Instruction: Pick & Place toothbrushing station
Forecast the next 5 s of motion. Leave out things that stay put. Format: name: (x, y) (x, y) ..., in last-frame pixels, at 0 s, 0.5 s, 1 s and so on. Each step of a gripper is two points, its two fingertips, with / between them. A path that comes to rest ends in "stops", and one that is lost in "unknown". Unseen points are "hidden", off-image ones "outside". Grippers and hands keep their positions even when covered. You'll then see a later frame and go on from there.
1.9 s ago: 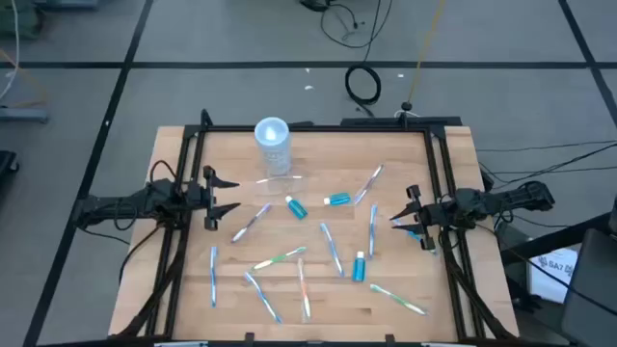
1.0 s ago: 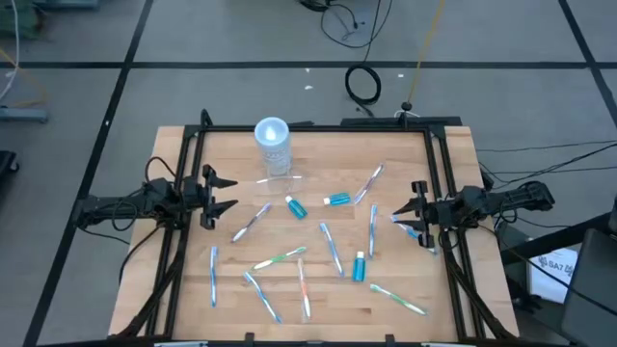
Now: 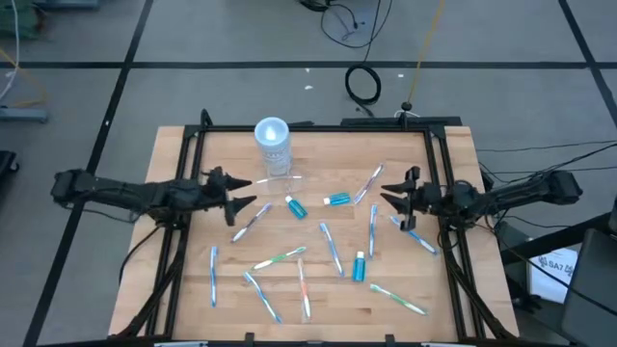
purple and white toothbrush: (252, 222) (252, 222) (252, 222) (252, 222) (252, 223) (252, 225) (264, 206) (261, 174) (256, 159) (252, 150) (256, 156)
robot's left gripper: (254, 184)/(259, 198) (256, 200)/(264, 212) (254, 207)/(263, 218) (257, 206)/(264, 215) (260, 213)/(261, 214) (263, 218)/(263, 218) (274, 199)/(274, 200) (268, 165)/(268, 166) (246, 157)/(246, 157) (251, 145)/(251, 145) (256, 153)/(256, 153)
robot's right gripper: (379, 195)/(380, 189) (365, 196)/(366, 191) stops

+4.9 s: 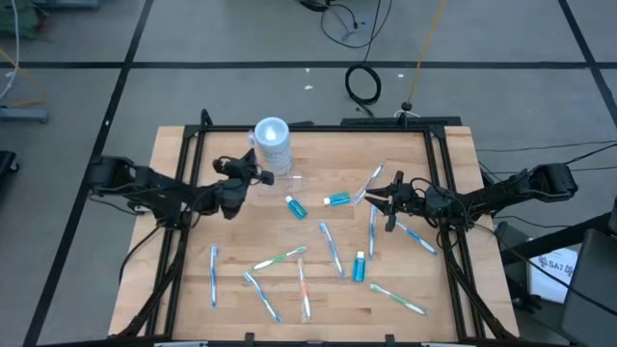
purple and white toothbrush: (255, 154) (258, 164) (262, 169) (264, 171) stops
robot's left gripper: (254, 150)/(254, 150) (259, 160)/(260, 161) (263, 164)/(264, 165) (264, 168)/(265, 168) (266, 167)/(273, 173) (256, 163)/(266, 171) (264, 197)/(268, 208) (269, 203)/(273, 213) (273, 204)/(277, 214) stops
robot's right gripper: (364, 196)/(365, 191) (364, 197)/(365, 192) (364, 197)/(365, 192) (364, 197)/(365, 192) (364, 197)/(365, 192) (364, 197)/(365, 192) (366, 196)/(367, 190) (351, 200)/(352, 193) (333, 201)/(333, 188) (322, 208)/(322, 197) (327, 200)/(328, 189)

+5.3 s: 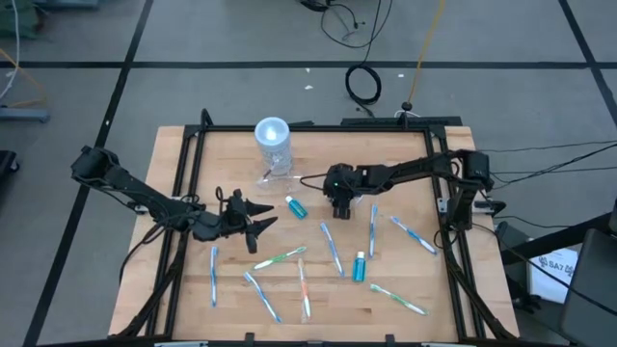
small teal mouthwash bottle: hidden (336, 195) (332, 191) (328, 190) (321, 192) (317, 200) (315, 210) (314, 215) stops
robot's left gripper: (274, 208)/(277, 219) (274, 208)/(277, 219) (274, 208)/(277, 219) (274, 208)/(277, 219) (274, 209)/(277, 219) (281, 213)/(283, 225) (303, 209)/(303, 223) (310, 209)/(307, 226) (312, 215)/(307, 230) (314, 217)/(311, 223) (313, 218)/(310, 224)
robot's right gripper: (330, 200)/(331, 190) (330, 195)/(331, 187) (325, 192)/(326, 185) (320, 191)/(321, 184) (313, 195)/(313, 188) (307, 217)/(305, 210) (307, 218)/(305, 210) (309, 222)/(306, 214) stops

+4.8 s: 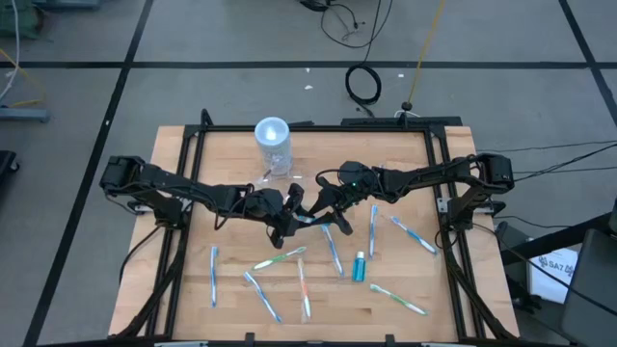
small teal mouthwash bottle: (312, 219) (311, 220) (310, 221) hidden hidden hidden hidden hidden hidden hidden (268, 178)
robot's left gripper: (314, 217)/(311, 223) (313, 220)/(310, 226) (309, 219)/(306, 225) (288, 206)/(287, 213) (282, 174)/(284, 180) (270, 170)/(272, 176) (270, 172)/(272, 177) (269, 173)/(271, 178) (267, 173)/(270, 182) (274, 173)/(276, 182) (281, 194)/(282, 203)

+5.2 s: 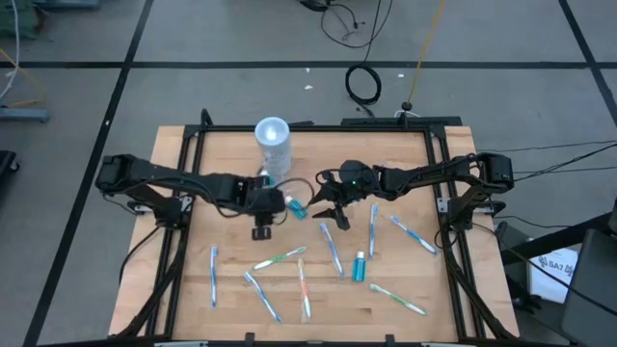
purple and white toothbrush: (368, 184) hidden (368, 184) hidden hidden hidden hidden (331, 173) (318, 172) (298, 170) (292, 170)
robot's left gripper: (273, 207)/(273, 217) (261, 199)/(262, 209) (258, 194)/(258, 204) (254, 191)/(255, 200) (255, 191)/(255, 201) (257, 183)/(258, 193) (256, 174)/(258, 184) (256, 172)/(258, 182) (257, 172)/(260, 181) (259, 179)/(261, 189) (264, 174)/(266, 183)
robot's right gripper: (311, 216)/(308, 205) (327, 216)/(325, 206) (357, 202)/(355, 191) (358, 197)/(356, 188) (362, 202)/(358, 189) (361, 207)/(357, 198) (358, 204)/(358, 203) (332, 186)/(331, 184) (304, 164)/(304, 163) (293, 160)/(294, 159) (290, 162)/(290, 161)

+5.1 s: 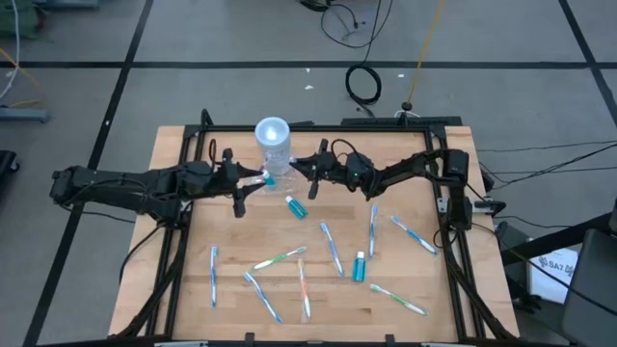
robot's left gripper: (264, 173)/(266, 183) (264, 173)/(266, 183) (264, 173)/(266, 183) (264, 173)/(266, 182) (262, 177)/(265, 186) (256, 198)/(259, 205) (246, 219)/(250, 226) (217, 254)/(225, 258) (208, 267)/(217, 269) (212, 262)/(218, 263) (237, 246)/(239, 247)
robot's right gripper: (290, 162)/(290, 161) (291, 162)/(291, 161) (291, 162)/(291, 160) (290, 167)/(292, 162) (295, 166)/(299, 154) (316, 162)/(320, 149) (320, 156)/(325, 143) (321, 150)/(327, 137) stops

